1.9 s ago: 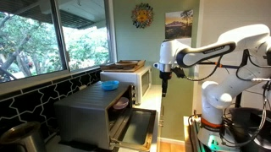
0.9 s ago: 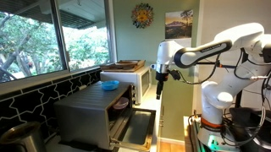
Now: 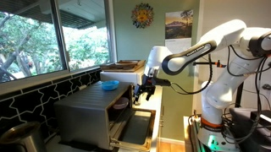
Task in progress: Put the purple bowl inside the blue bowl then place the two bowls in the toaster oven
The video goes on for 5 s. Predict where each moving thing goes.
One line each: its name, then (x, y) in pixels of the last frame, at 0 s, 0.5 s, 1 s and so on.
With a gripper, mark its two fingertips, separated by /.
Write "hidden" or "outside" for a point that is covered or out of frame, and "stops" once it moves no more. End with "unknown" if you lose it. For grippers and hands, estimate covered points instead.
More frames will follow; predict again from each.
purple bowl: (121, 103) (121, 103) (121, 103) (121, 103) (121, 103) (121, 103) (121, 103) (121, 103) (123, 101) (129, 103) (141, 104)
gripper: (146, 100)/(137, 101) (145, 101)/(135, 101) (143, 101)/(133, 100) (140, 102)/(129, 100) (138, 105)/(127, 103) (135, 106)/(124, 102) (134, 108)/(123, 102) (132, 109)/(125, 105) (129, 104)/(129, 103) (135, 105)/(134, 105) (150, 104)/(150, 104)

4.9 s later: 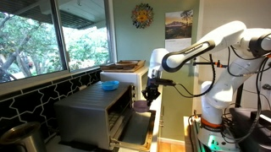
purple bowl: (141, 106) (139, 93) (126, 78) (113, 75) (109, 78) (109, 82) (109, 84) (109, 85) (111, 85) (116, 87) (129, 92)
blue bowl: (110, 85) (110, 85) (110, 85) (110, 85) (110, 85) (109, 86) (109, 86) (109, 86) (111, 87) (116, 89) (129, 94)
gripper: (149, 106)/(148, 106) (149, 93)/(149, 93) (134, 80)/(134, 80) (120, 76)/(120, 76) (115, 79)/(115, 79) (118, 79)/(116, 79) (120, 80)/(111, 79) (119, 83)/(113, 83) (116, 85)/(116, 85) (124, 86)/(123, 86) (135, 91)/(135, 91)

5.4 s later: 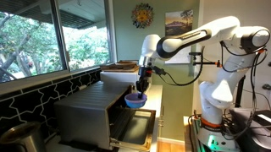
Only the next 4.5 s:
purple bowl: (135, 100) (133, 103) (127, 102) (124, 102) (122, 103) stops
blue bowl: (135, 102) (133, 105) (127, 103) (124, 104) (122, 104) stops
gripper: (140, 98)/(140, 98) (140, 101)/(139, 101) (135, 102)/(134, 102) (131, 103)/(130, 103) (129, 104)/(127, 104) (134, 106)/(125, 103) (133, 101)/(122, 98) (131, 98)/(123, 97) (136, 95)/(131, 95) (144, 88)/(140, 88)

